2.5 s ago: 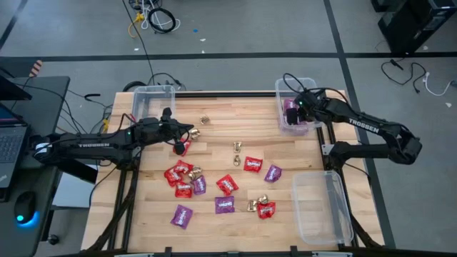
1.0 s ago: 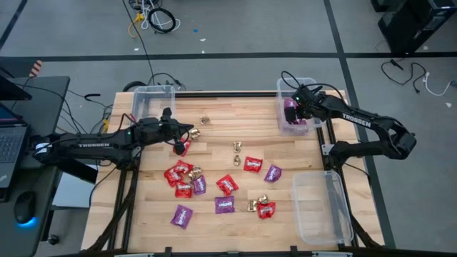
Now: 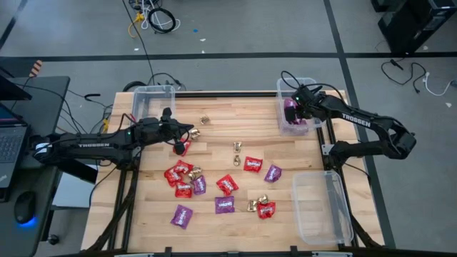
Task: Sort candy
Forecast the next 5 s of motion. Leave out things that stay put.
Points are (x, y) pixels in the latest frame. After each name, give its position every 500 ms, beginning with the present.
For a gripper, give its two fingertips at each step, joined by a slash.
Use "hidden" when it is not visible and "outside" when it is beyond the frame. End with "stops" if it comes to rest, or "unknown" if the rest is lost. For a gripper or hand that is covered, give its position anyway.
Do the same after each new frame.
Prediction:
robot's right gripper: (298, 112)/(301, 112) (298, 112)/(301, 111) (297, 110)/(300, 110) (293, 105)/(296, 104) (283, 98)/(286, 97) (268, 119)/(269, 116) (261, 150)/(262, 147) (268, 170)/(267, 166) (273, 181)/(272, 177) stops

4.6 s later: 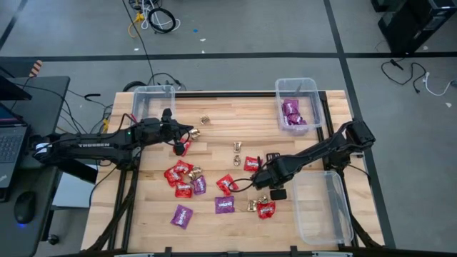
robot's right gripper: (273, 183)/(272, 175) (272, 183)/(271, 174) (276, 181)/(274, 173) (275, 177)/(274, 173) (274, 176)/(274, 175) (272, 174)/(272, 174) (272, 170)/(272, 170) (271, 173)/(271, 172) (269, 179)/(268, 171) (271, 177)/(270, 171) (269, 173)/(269, 173)

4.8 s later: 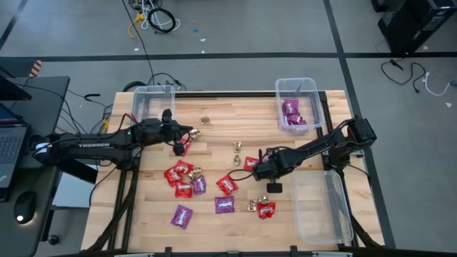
purple candy packet: (271, 162) (277, 147) (283, 131) (290, 116) (296, 105) (301, 96) hidden hidden hidden hidden hidden
robot's right gripper: (269, 173)/(269, 172) (269, 171)/(269, 171) (271, 165)/(271, 165) (285, 129)/(285, 129) (297, 105)/(297, 105) (300, 96)/(300, 96) (301, 92)/(301, 92) (302, 89)/(302, 89) (302, 86)/(302, 86) (301, 90)/(301, 90) (303, 97)/(303, 97)

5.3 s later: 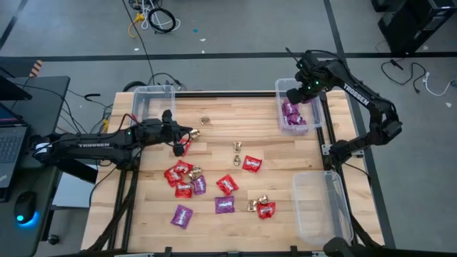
purple candy packet: (307, 96) (302, 104) (295, 112) (294, 111) (294, 112) (292, 116) (291, 118) hidden hidden hidden (291, 118)
robot's left gripper: (192, 129)/(193, 129) (192, 129)/(193, 129) (192, 129)/(193, 129) (192, 129)/(193, 129) (192, 129)/(193, 129) (192, 129)/(193, 129) (192, 129)/(193, 129) (193, 128)/(193, 129) (193, 129)/(193, 129) (193, 131)/(193, 131) (195, 150)/(195, 151)
robot's right gripper: (301, 99)/(301, 99) (297, 107)/(297, 107) (293, 112)/(293, 112) (292, 109)/(292, 109) (292, 109)/(292, 109) (292, 109)/(293, 109) (293, 107)/(294, 106) (284, 107)/(285, 106) (262, 123)/(262, 121) (242, 146)/(242, 144) (229, 164)/(229, 163)

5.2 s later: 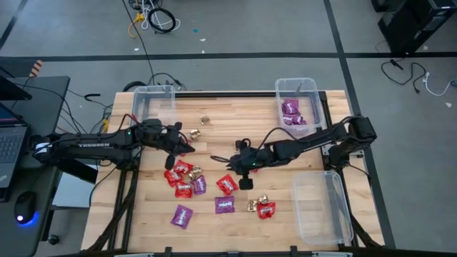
purple candy packet: (224, 205) (224, 205) (224, 205) (224, 205) (224, 205) (224, 205) (225, 205) (224, 203) (224, 199) (222, 186) (232, 158)
robot's left gripper: (195, 150)/(195, 151) (196, 142)/(196, 142) stops
robot's right gripper: (227, 170)/(227, 168) (224, 187)/(223, 183) (226, 195)/(223, 189) (230, 201)/(226, 193) (234, 202)/(228, 194) (235, 204)/(229, 199) (234, 202)/(229, 198) (233, 199)/(232, 199) (230, 194)/(230, 194) (229, 183)/(229, 183) (240, 158)/(240, 158)

